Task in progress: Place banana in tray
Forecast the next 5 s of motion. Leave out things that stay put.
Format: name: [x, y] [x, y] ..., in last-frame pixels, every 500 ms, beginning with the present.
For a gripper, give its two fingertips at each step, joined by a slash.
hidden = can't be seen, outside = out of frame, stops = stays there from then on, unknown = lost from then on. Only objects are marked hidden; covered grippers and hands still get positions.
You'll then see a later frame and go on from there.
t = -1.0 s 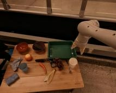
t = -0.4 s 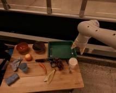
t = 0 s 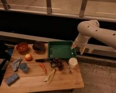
yellow banana peel: [50, 77] [50, 77] [50, 77] [50, 77] [50, 77] [50, 77] [50, 77] [50, 77] [50, 77] [50, 76] [50, 74]
robot's right gripper: [73, 50]/[83, 55] [73, 50]/[83, 55] [71, 50]/[81, 56] [65, 53]/[75, 57] [56, 57]/[67, 60] [53, 60]/[64, 62] [51, 62]/[62, 65] [47, 68]/[58, 70] [46, 72]/[56, 74] [48, 75]/[55, 76] [51, 74]/[52, 74]

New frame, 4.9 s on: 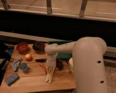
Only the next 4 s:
yellow banana peel: [50, 76] [51, 64] [53, 52] [54, 50] [55, 48] [56, 45] [56, 47] [55, 48] [55, 49]
robot's right gripper: [51, 74]/[52, 75] [52, 68]/[53, 68] [56, 52]/[56, 52] [58, 43]/[59, 44] [57, 43]/[58, 44] [58, 45]/[59, 46] [59, 47]/[59, 48] [57, 47]/[59, 49] [54, 46]/[62, 52]

